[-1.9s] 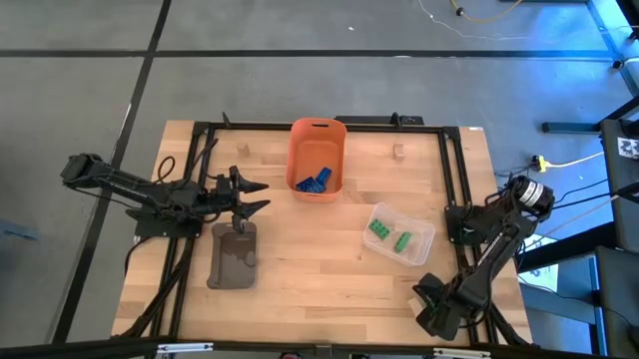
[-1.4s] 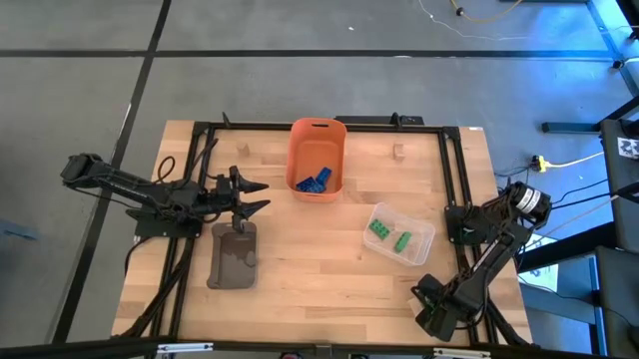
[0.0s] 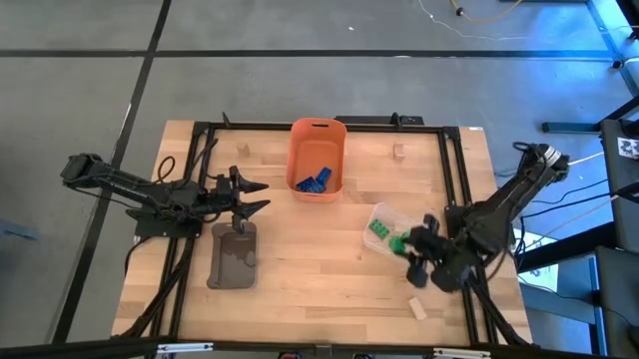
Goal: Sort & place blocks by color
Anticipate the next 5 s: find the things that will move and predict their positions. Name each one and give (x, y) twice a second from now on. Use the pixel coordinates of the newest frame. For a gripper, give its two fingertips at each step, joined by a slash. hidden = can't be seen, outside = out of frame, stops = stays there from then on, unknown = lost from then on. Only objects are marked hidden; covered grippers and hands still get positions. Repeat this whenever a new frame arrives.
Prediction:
green toy brick: (397, 243) (389, 231) (382, 232) (381, 236) (380, 240) stops
robot's left gripper: (269, 187)/(270, 201) (269, 187)/(270, 201) (269, 187)/(270, 201) (269, 187)/(270, 201) (269, 189)/(270, 203) (270, 190)/(271, 204) (264, 172)/(270, 184) (237, 143)/(248, 147) stops
robot's right gripper: (396, 253)/(398, 244) (389, 239)/(393, 232) (386, 243)/(394, 230) (379, 223)/(389, 207) (359, 209)/(365, 192) (361, 203)/(366, 185) (360, 202)/(366, 183) (360, 198)/(366, 180) stops

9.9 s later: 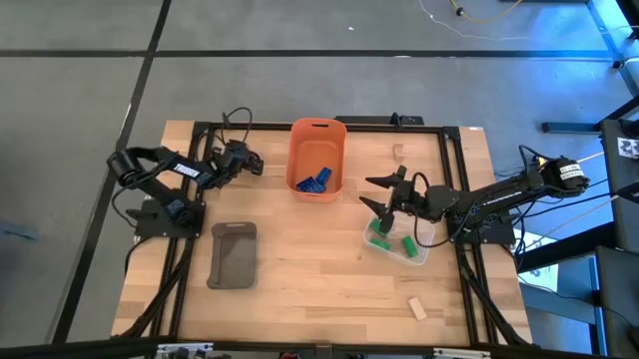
wooden block: hidden (259, 150) (267, 179) (266, 181) (264, 182) (264, 183) (264, 183) (264, 183) (264, 183) (255, 202) (240, 232)
robot's left gripper: (242, 152)/(252, 155) (260, 146)/(265, 149) (271, 180)/(272, 187) (268, 183)/(269, 190) (268, 183)/(269, 190) (268, 184)/(269, 191) (268, 185)/(269, 192) (268, 185)/(269, 192) (268, 186)/(269, 193) (270, 193)/(271, 200) (234, 233)/(236, 240)

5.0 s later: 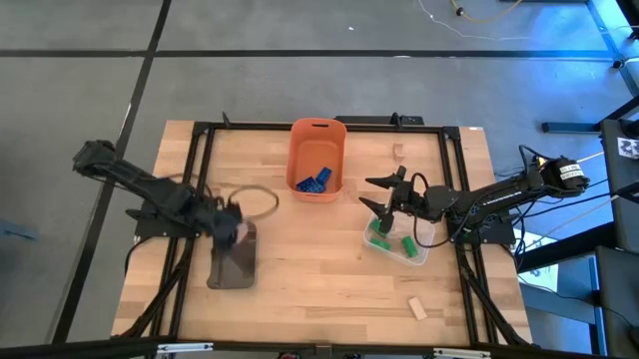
wooden block: (240, 232) hidden hidden (238, 261) stops
robot's left gripper: (234, 233)/(236, 240) (227, 254)/(227, 261) (228, 250)/(231, 263) (255, 234)/(253, 249) (278, 199)/(276, 213) (277, 199)/(277, 213) (277, 195)/(277, 209) stops
robot's right gripper: (359, 198)/(365, 180) (359, 198)/(365, 180) (359, 198)/(365, 180) (359, 198)/(365, 180) (359, 198)/(365, 180) (359, 198)/(365, 180) (359, 196)/(366, 179) (388, 163)/(403, 161) (395, 157)/(411, 157) (393, 158)/(409, 158) (398, 159)/(405, 158)

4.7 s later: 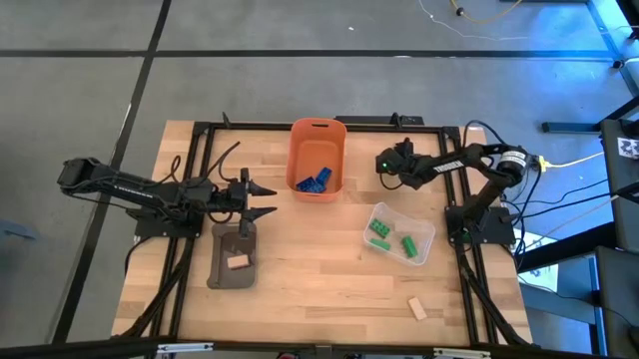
wooden block: hidden hidden (362, 169) (351, 185) (337, 208) (310, 219) (299, 217) (298, 215) (292, 208) (277, 200) (269, 196)
robot's left gripper: (277, 194)/(277, 208) (277, 194)/(277, 208) (277, 194)/(277, 208) (277, 194)/(277, 208) (282, 199)/(281, 213) (286, 199)/(285, 216) (295, 207)/(293, 227) (302, 208)/(301, 226) (300, 208)/(300, 216) (276, 196)/(276, 204) (270, 193)/(270, 201)
robot's right gripper: (394, 158)/(409, 158) (394, 156)/(401, 154) (359, 180)/(364, 174) (354, 192)/(358, 184) (340, 216)/(340, 207) (314, 227)/(314, 217) (302, 224)/(303, 214) (303, 222)/(304, 212) (305, 225)/(306, 209) (332, 214)/(339, 192) (362, 212)/(364, 189)

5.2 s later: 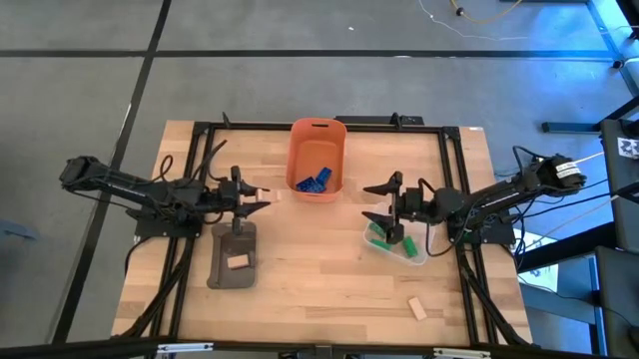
wooden block: (269, 196) (259, 227) (238, 244) hidden (245, 242) stops
robot's left gripper: (270, 193)/(270, 201) (261, 226)/(259, 234) (240, 241)/(240, 249) (234, 241)/(235, 252) (235, 242)/(236, 258) (267, 201)/(267, 220) (273, 195)/(272, 212) stops
robot's right gripper: (362, 212)/(363, 190) (361, 213)/(363, 191) (361, 213)/(362, 191) (361, 213)/(362, 191) (361, 213)/(362, 191) (361, 213)/(363, 191) (361, 213)/(362, 191) (361, 214)/(362, 192) (361, 214)/(362, 192) (361, 220)/(362, 215) (386, 213)/(387, 213)

